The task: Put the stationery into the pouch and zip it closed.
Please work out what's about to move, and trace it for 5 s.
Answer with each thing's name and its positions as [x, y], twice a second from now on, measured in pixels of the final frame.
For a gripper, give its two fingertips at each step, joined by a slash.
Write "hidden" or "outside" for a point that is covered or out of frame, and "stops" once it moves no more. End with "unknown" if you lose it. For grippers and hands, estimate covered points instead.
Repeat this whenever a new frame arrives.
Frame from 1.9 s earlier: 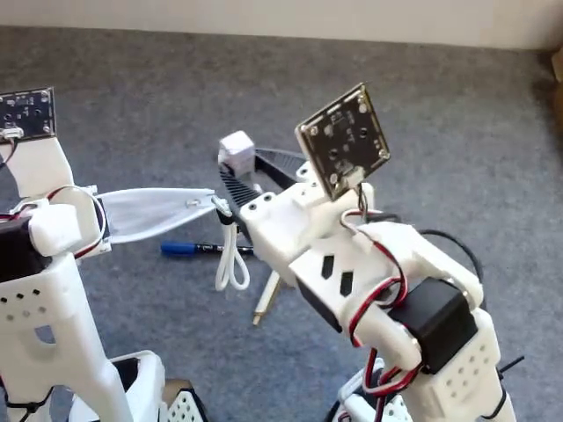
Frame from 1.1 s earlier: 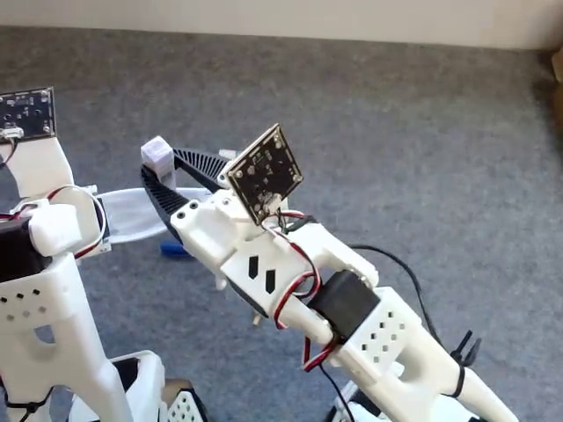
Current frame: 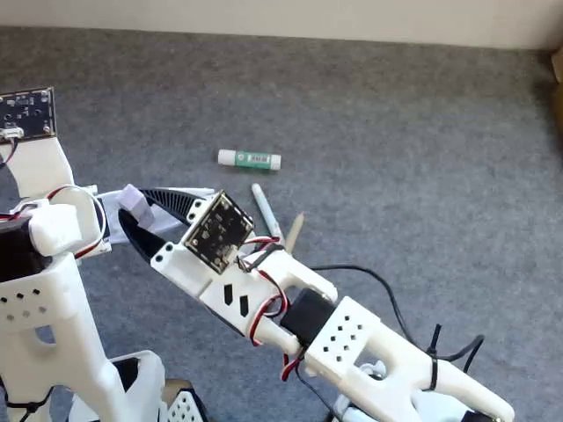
right gripper: [121, 211]/[139, 191] [127, 217]/[146, 187] [162, 219]/[183, 192] [198, 221]/[219, 197] [242, 216]/[269, 198] [271, 217]/[302, 206] [281, 227]/[310, 221] [284, 235]/[311, 232] [285, 239]/[311, 238] stops

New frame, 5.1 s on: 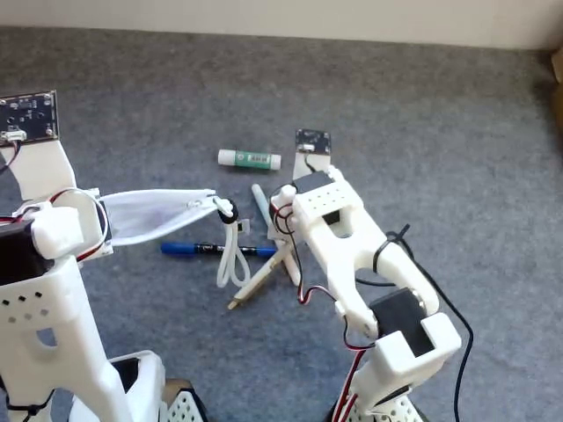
beige pen: [271, 266] [281, 272] [288, 276] [274, 260] [255, 244] [222, 217] [178, 185] [156, 188] [147, 205] [149, 212] [153, 216]
right gripper: [286, 240]/[308, 239] [285, 239]/[298, 240] [288, 236]/[300, 237] [271, 219]/[285, 217] [246, 205]/[264, 197] [212, 184]/[231, 172] [170, 162]/[199, 150] [150, 171]/[175, 159] [141, 194]/[163, 182] [149, 204]/[170, 189] [161, 210]/[182, 191]

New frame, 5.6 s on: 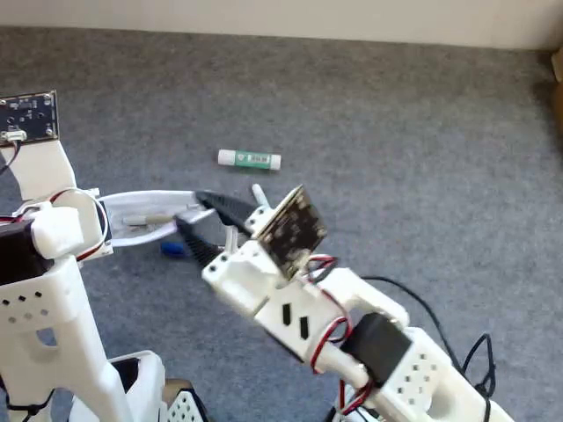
right gripper: [176, 218]/[196, 194] [225, 197]/[251, 181] [254, 189]/[281, 177] [254, 197]/[278, 186] [255, 199]/[276, 190] [256, 200]/[272, 194] [256, 201]/[268, 197] [257, 194]/[269, 190] [258, 181]/[270, 177] [255, 183]/[269, 178] [243, 174]/[261, 168]

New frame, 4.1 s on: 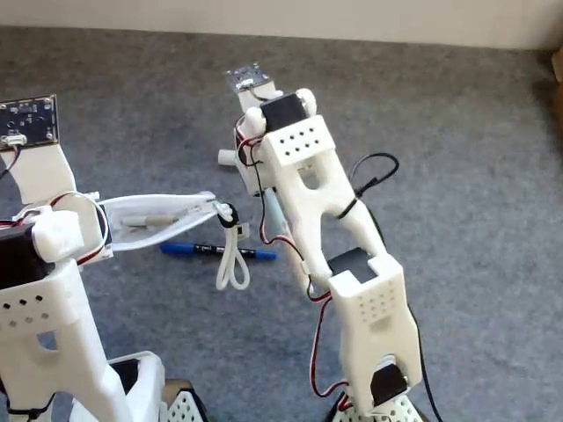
pastel blue and pink pen: [283, 234] [283, 246] [263, 237] [250, 209] [214, 190] [166, 159] [140, 167] [136, 189] [141, 210] [141, 222] [139, 223]
right gripper: [259, 178]/[270, 174] [254, 184]/[269, 179] [239, 171]/[258, 163] [235, 138]/[260, 131] [201, 119]/[229, 110] [152, 94]/[178, 86] [125, 115]/[148, 105] [128, 157]/[150, 145] [134, 188]/[156, 175] [140, 187]/[169, 162] [175, 173]/[203, 152]

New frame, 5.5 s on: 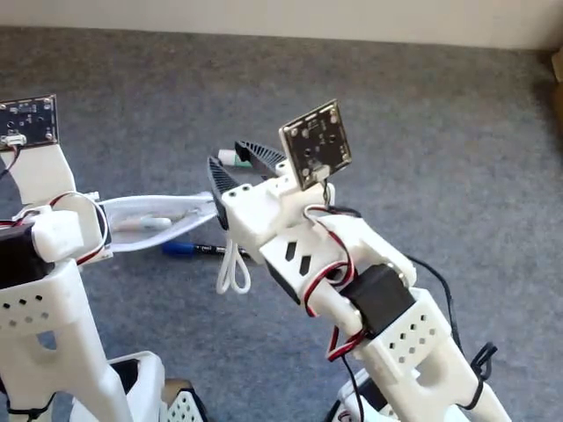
beige pen: [157, 221] [120, 225] [113, 226] stops
pastel blue and pink pen: [138, 224] [111, 226] [106, 227] stops
white mesh zipper pouch: [157, 220] [124, 218] [117, 218] stops
coiled white USB cable: [233, 249] [207, 237] [201, 235] stops
left gripper: [100, 233]/[107, 232] [69, 236]/[76, 234] [62, 236]/[69, 234] stops
right gripper: [209, 158]/[237, 143] [232, 149]/[259, 142] [238, 156]/[266, 145] [230, 163]/[256, 146] [226, 168]/[251, 148] [228, 170]/[252, 151] [233, 168]/[256, 149] [242, 174]/[262, 154] [247, 195]/[267, 175] [251, 202]/[265, 189] [254, 201]/[268, 189]

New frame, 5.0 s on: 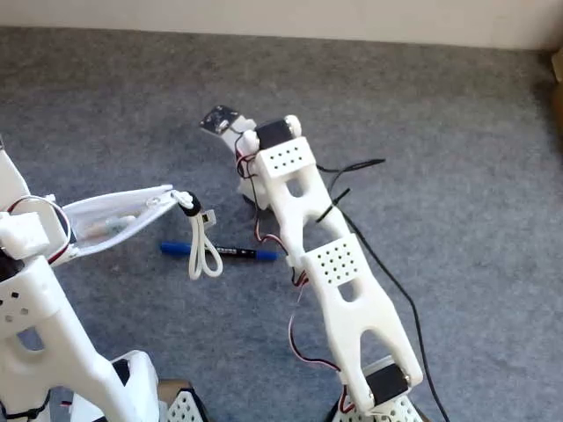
green and white glue stick: hidden hidden [273, 159] [279, 175] [252, 203] [184, 199] [116, 196] [101, 194] [100, 192] [96, 191] [89, 196]
right gripper: [254, 201]/[268, 189] [250, 176]/[266, 164] [256, 152]/[274, 141] [260, 164]/[281, 152] [230, 192]/[254, 178] [158, 192]/[186, 175] [86, 192]/[118, 172] [71, 191]/[104, 170] [71, 189]/[104, 169] [68, 186]/[100, 167] [63, 190]/[94, 173]

